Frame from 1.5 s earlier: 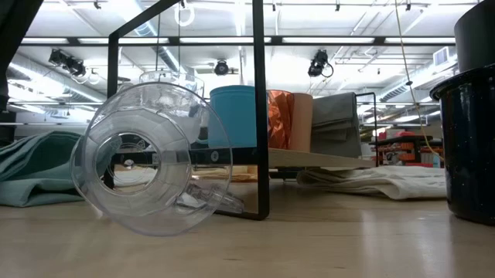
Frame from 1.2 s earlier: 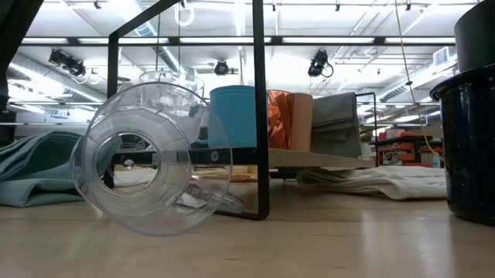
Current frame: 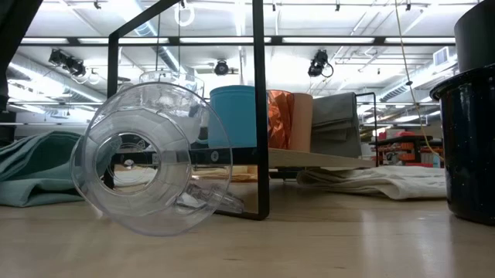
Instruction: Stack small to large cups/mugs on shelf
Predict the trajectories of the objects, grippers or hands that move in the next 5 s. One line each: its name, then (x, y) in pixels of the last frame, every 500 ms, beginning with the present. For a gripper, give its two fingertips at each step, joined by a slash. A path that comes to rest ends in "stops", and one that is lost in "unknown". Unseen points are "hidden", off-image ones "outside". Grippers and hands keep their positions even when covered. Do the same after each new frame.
purple translucent tumbler: hidden hidden hidden hidden hidden hidden hidden hidden hidden (417, 0) (379, 4)

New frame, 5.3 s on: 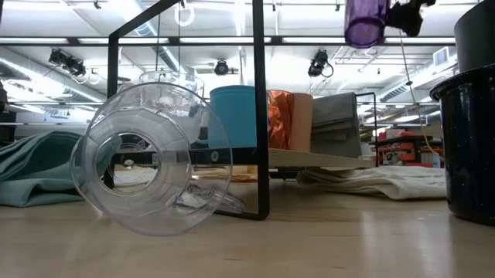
purple translucent tumbler: (367, 9) (361, 33) (361, 63) (356, 77) (351, 90) (348, 94) (345, 99) (341, 105) (339, 109) (337, 107) (336, 106)
robot's right gripper: outside/(362, 21) (356, 22)/(357, 55) (356, 54)/(356, 82) (359, 57)/(353, 85) (345, 90)/(344, 110) (338, 94)/(339, 113) (339, 96)/(341, 109) (332, 108)/(338, 115) (331, 113)/(338, 121) (327, 107)/(335, 116) (327, 109)/(335, 118)

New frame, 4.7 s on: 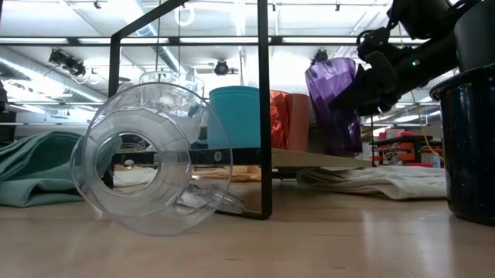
purple translucent tumbler: (336, 106) (336, 106) (335, 106) (325, 109) stops
robot's right gripper: (327, 108)/(335, 117) (327, 109)/(335, 117) (328, 110)/(335, 116) (326, 121)/(336, 130) (330, 129)/(340, 137) (381, 104)/(377, 139) outside outside outside outside outside

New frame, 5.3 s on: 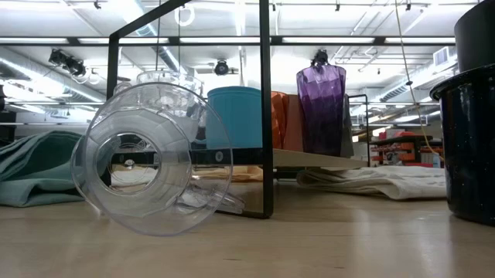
robot's right gripper: outside outside outside outside outside outside/(364, 18) outside/(432, 29) outside/(480, 49) outside/(466, 49) outside/(462, 46) outside/(463, 45)

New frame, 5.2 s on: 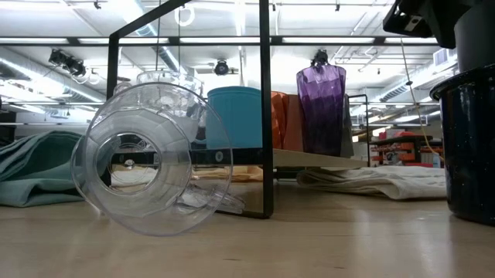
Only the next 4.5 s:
tall dark gray tumbler: (486, 91) (486, 91) (486, 91) (491, 69) (468, 32) (364, 22) (319, 62) (315, 93) (309, 95) (306, 92)
black speckled enamel mug: (486, 145) (486, 145) (486, 145) (493, 139) (490, 143) (466, 140) stops
robot's right gripper: outside/(463, 45) outside/(464, 43) outside/(487, 65) outside outside outside (339, 47)/(339, 47) (333, 72)/(333, 72) (327, 74)/(327, 74) (321, 72)/(323, 73)

